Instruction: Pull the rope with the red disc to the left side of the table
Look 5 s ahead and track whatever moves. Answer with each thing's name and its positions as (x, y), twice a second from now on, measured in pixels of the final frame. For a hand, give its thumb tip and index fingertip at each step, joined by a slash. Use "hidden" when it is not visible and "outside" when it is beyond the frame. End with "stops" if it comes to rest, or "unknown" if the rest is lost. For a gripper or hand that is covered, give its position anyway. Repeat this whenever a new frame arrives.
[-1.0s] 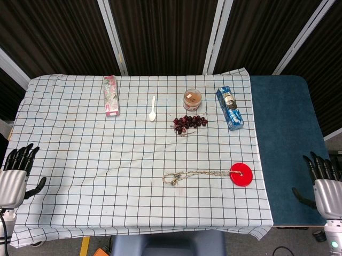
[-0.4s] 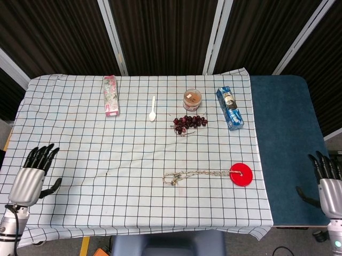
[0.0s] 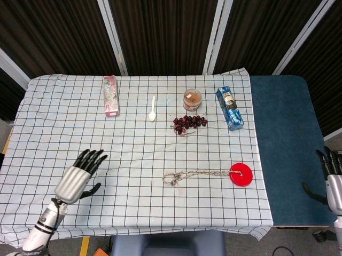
red disc: (241, 174) (241, 174) (241, 174) (241, 174) (241, 174) (241, 174) (185, 172) (95, 163) (61, 161) stops
beige knotted rope: (197, 175) (197, 175) (197, 175) (197, 175) (197, 175) (196, 175) (143, 160) (47, 146) (36, 148) (48, 159) (44, 159)
left robot hand: (100, 183)/(107, 156) (150, 190)/(165, 167) (168, 190)/(185, 169) (166, 185)/(180, 169) (166, 183)/(174, 172) (162, 180)/(168, 172) (105, 154)/(108, 145) (7, 139)/(6, 131) (22, 141)/(21, 136) (56, 169)/(59, 142) (36, 163)/(32, 131)
right robot hand: (303, 183)/(316, 150) (314, 188)/(330, 155) (322, 189)/(341, 156) (324, 189)/(341, 156) (324, 189)/(341, 156) (323, 188)/(341, 155) (316, 187)/(333, 155) (304, 185)/(317, 153) (301, 185)/(314, 154) (304, 186)/(317, 154) (305, 187)/(319, 156)

